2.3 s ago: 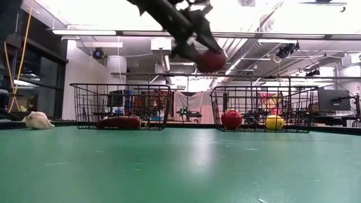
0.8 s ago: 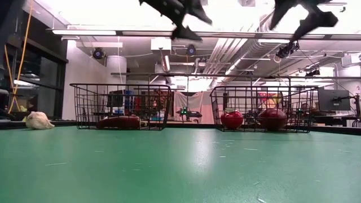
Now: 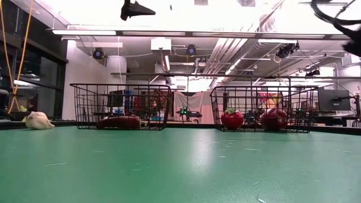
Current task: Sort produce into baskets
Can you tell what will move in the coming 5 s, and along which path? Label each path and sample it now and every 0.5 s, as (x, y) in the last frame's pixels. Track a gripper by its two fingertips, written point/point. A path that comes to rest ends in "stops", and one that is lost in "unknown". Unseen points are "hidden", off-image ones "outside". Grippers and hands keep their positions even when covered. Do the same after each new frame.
dark red apple: hidden hidden hidden (300, 61) (258, 83) (255, 120) stops
robot's left gripper: (156, 13)/outside (157, 12)/outside (157, 13)/outside (155, 9)/outside (156, 8)/outside stops
robot's right gripper: outside outside outside (294, 58)/(306, 64) (249, 73)/(266, 72) (250, 72)/(266, 75) (318, 43)/(343, 53) outside outside outside outside

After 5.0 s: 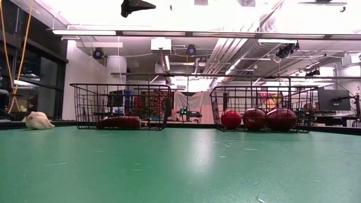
green brussels sprout: hidden hidden hidden hidden hidden (309, 61) (224, 55) (159, 70) (152, 107) (155, 121) (155, 121)
robot's left gripper: (157, 7)/outside (156, 9)/outside (155, 12)/outside (154, 13)/outside (155, 12)/outside outside outside outside outside (64, 50)/(84, 47) (24, 85)/(40, 90)
robot's right gripper: outside outside outside outside outside outside (197, 47)/(203, 55) (149, 65)/(154, 74) (142, 63)/(156, 77) (172, 52)/(184, 63) (175, 55)/(187, 65)

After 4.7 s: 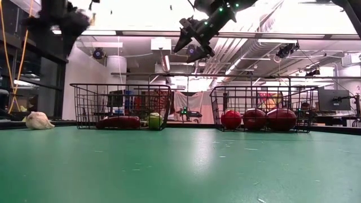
white garlic bulb: (38, 121) (38, 121) (38, 121) (38, 121) (38, 121) (38, 121) (38, 121) (38, 121) (41, 121) (51, 121) (54, 121)
robot's left gripper: (48, 58)/(68, 58) (31, 91)/(42, 97) (37, 101)/(45, 110) (28, 109)/(36, 121) (45, 103)/(56, 112) (44, 93)/(56, 99) (37, 103)/(36, 118) (31, 108)/(32, 125) (28, 112)/(35, 128) (34, 121)/(37, 125) (41, 112)/(43, 113)

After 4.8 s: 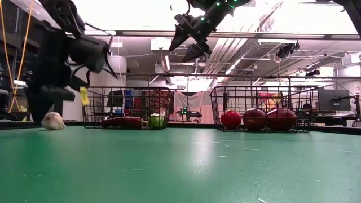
white garlic bulb: (54, 121) (54, 121) (54, 121) (54, 121) (54, 121) (54, 121) (56, 121) (72, 121) (85, 121) stops
robot's left gripper: (34, 121)/(35, 122) (55, 100)/(58, 101) (53, 106)/(61, 112) (53, 112)/(61, 119) (66, 101)/(72, 107) (52, 99)/(47, 107) (47, 114)/(37, 124) (56, 111)/(44, 121) (80, 110)/(60, 114) (93, 112)/(74, 116) (96, 115)/(77, 120)

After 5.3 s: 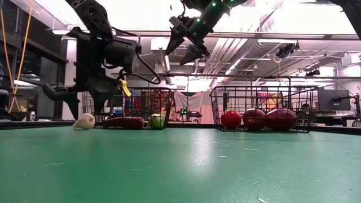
white garlic bulb: (85, 121) (83, 121) (84, 121) (85, 121) (85, 121) (85, 121) (84, 121) (84, 121) (82, 121) (75, 121) (71, 121)
robot's left gripper: (95, 116)/(76, 121) (87, 120)/(69, 123) (56, 123)/(55, 123) (71, 103)/(71, 103) (87, 103)/(87, 103) (87, 109)/(87, 109) (93, 109)/(93, 109) (95, 109)/(95, 109) (92, 112)/(92, 112) (94, 114)/(94, 114) (101, 77)/(101, 77)
robot's right gripper: (166, 55)/(180, 65) (165, 54)/(179, 64) (166, 55)/(180, 65) (167, 56)/(181, 66) (169, 59)/(183, 67) (171, 60)/(184, 67) stops

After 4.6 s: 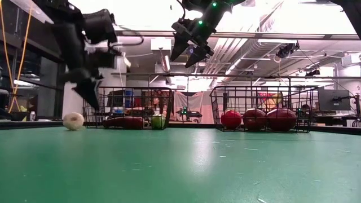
white garlic bulb: (73, 121) (71, 121) (69, 121) (63, 121) (57, 121) stops
robot's left gripper: (99, 110)/(99, 110) (95, 76)/(95, 76) (77, 99)/(65, 99) (77, 110)/(52, 113) (84, 115)/(58, 120) (71, 107)/(43, 109) (68, 114)/(43, 116) (68, 115)/(45, 117) (63, 115)/(41, 115) (65, 115)/(45, 115) (79, 95)/(70, 95)

